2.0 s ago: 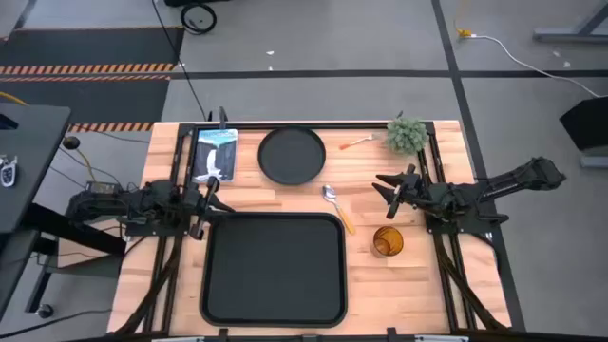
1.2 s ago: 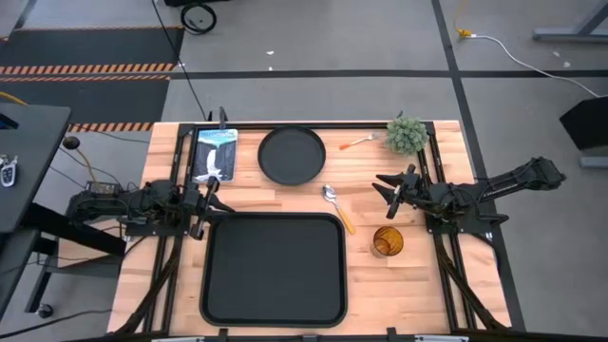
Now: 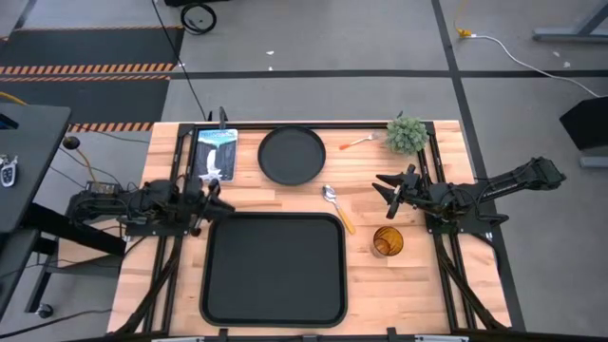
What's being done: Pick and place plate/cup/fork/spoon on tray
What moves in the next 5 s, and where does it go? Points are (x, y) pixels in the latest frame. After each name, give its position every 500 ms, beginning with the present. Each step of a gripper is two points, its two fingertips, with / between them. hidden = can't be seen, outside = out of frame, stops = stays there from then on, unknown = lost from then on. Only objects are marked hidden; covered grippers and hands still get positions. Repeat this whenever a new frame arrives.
amber plastic cup: (388, 241) (388, 241) (388, 241) (388, 241) (388, 241) (388, 241) (388, 241) (388, 241) (383, 241) (374, 241) (369, 241)
left gripper: (236, 209)/(229, 216) (245, 203)/(241, 207) (260, 198)/(258, 201) (295, 201)/(294, 204) (322, 212)/(322, 217) (350, 223)/(351, 230) (350, 228)/(348, 238) (347, 229)/(345, 240) (353, 230)/(351, 238) (359, 231)/(356, 237) (360, 234)/(357, 240)
right gripper: (376, 176)/(371, 183) (376, 175)/(372, 183) (376, 175)/(372, 182) (376, 174)/(372, 181) (379, 183)/(375, 191) (381, 191)/(377, 200) (395, 206)/(391, 213) (411, 226)/(406, 231) (406, 237)/(403, 242) (392, 241)/(389, 246) (390, 241)/(387, 247)

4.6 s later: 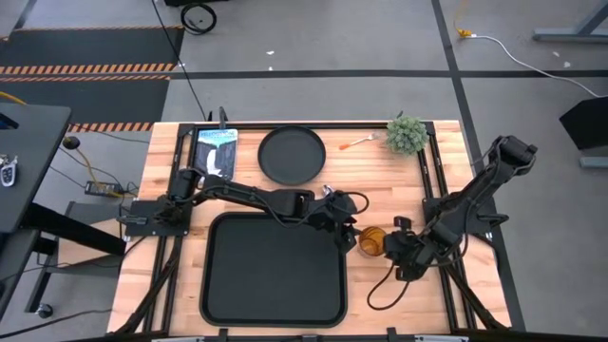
amber plastic cup: (372, 241) (369, 241) (366, 241) (366, 241) (363, 243) (358, 246) (360, 244) (338, 231) (333, 227) stops
left gripper: (360, 231)/(357, 237) (360, 235)/(357, 241) (360, 238)/(356, 244) (360, 238)/(355, 244) (357, 240)/(352, 245) (355, 243)/(349, 247) (355, 242)/(349, 245) (334, 230)/(328, 234) (329, 227)/(324, 231) (331, 226)/(322, 229) (333, 219)/(322, 221)
right gripper: (389, 241)/(386, 247) (390, 241)/(388, 247) (391, 242)/(389, 247) (388, 243)/(386, 249) (385, 243)/(383, 249) (387, 241)/(385, 247) (388, 240)/(386, 246) (389, 241)/(387, 247) (389, 241)/(387, 247) (389, 241)/(387, 246) (386, 227)/(385, 233)

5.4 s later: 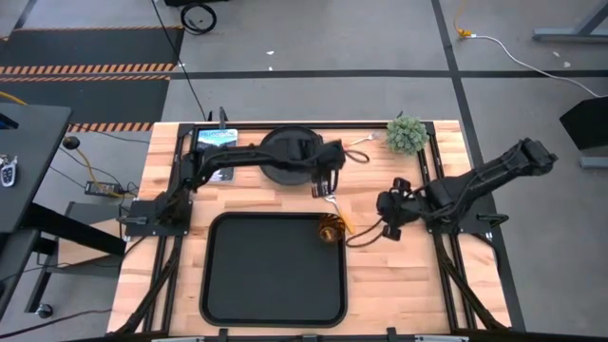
left gripper: (332, 191)/(318, 192) (316, 162)/(305, 161) (284, 130)/(274, 128) (273, 143)/(262, 142) (274, 145)/(263, 143) (273, 144)/(263, 142) (274, 141)/(265, 138) (276, 137)/(268, 133) (285, 127)/(277, 122) (295, 112)/(287, 105) (296, 108)/(289, 102)
right gripper: (380, 205)/(378, 211) (362, 182)/(359, 190) (352, 168)/(350, 176) (350, 184)/(347, 192) (349, 185)/(346, 193) (345, 183)/(342, 190) (343, 181)/(340, 188) (342, 180)/(340, 188) (341, 172)/(338, 179) (340, 163)/(337, 169) (340, 163)/(337, 169)

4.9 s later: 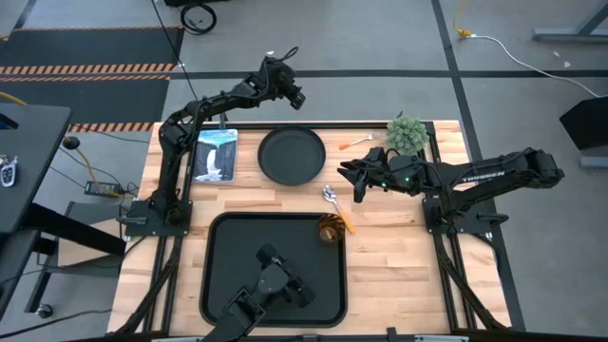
left gripper: (296, 108)/(289, 102) (296, 108)/(289, 102) (296, 108)/(289, 102) (296, 108)/(289, 102) (296, 108)/(289, 102) (296, 108)/(289, 102) (296, 108)/(289, 102) (295, 108)/(287, 102) (293, 109)/(285, 102) (291, 109)/(282, 102) (284, 121)/(274, 115)

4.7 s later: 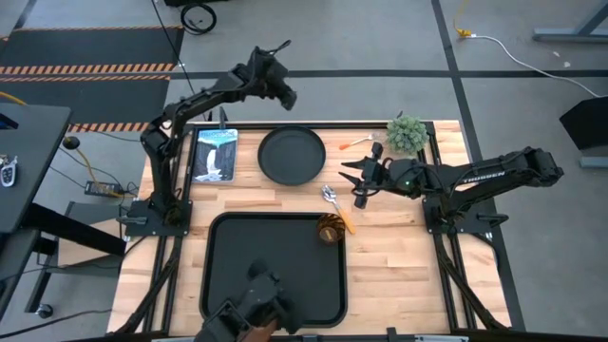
round black plate: (292, 155) (292, 155) (292, 155) (292, 155) (290, 155) (288, 162) (279, 179) (268, 198) (262, 218) (278, 247) (293, 276)
left gripper: (290, 109)/(281, 103) (280, 129)/(270, 124) (270, 148)/(258, 145) (269, 149)/(258, 146) (267, 149)/(261, 146) (268, 151)/(263, 147) (266, 160)/(262, 157) (265, 171)/(260, 168) (266, 185)/(261, 183) (278, 214)/(273, 211) (290, 243)/(285, 239)
right gripper: (341, 164)/(338, 172) (341, 168)/(339, 176) (341, 172)/(339, 180) (340, 174)/(338, 182) (340, 175)/(338, 183) (340, 175)/(338, 183) (343, 170)/(341, 179) (347, 165)/(344, 174) (350, 163)/(347, 172) (348, 174)/(346, 183) (347, 185)/(345, 194)

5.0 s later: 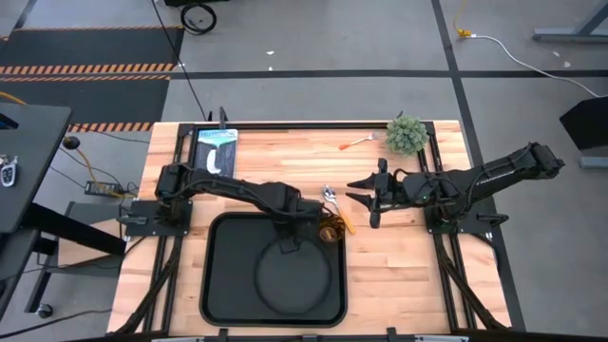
round black plate: (293, 276) (294, 276) (296, 276) (296, 276) (296, 276) (296, 276) (305, 277) (303, 277) (301, 276) (301, 276) (310, 279)
left gripper: (290, 243)/(285, 239) (281, 247)/(275, 249) (269, 252)/(262, 260) (256, 258)/(249, 269) (255, 263)/(249, 273) (262, 273)/(257, 278) (270, 276)/(265, 279) (267, 273)/(262, 276) (265, 268)/(260, 272) (266, 265)/(261, 269) (272, 265)/(266, 272)
right gripper: (347, 185)/(345, 194) (347, 186)/(345, 194) (347, 186)/(345, 195) (347, 184)/(345, 192) (347, 184)/(345, 193) (348, 192)/(346, 200) (348, 195)/(347, 204) (345, 162)/(342, 171) (351, 146)/(348, 154) (349, 151)/(346, 159) (354, 147)/(351, 156)

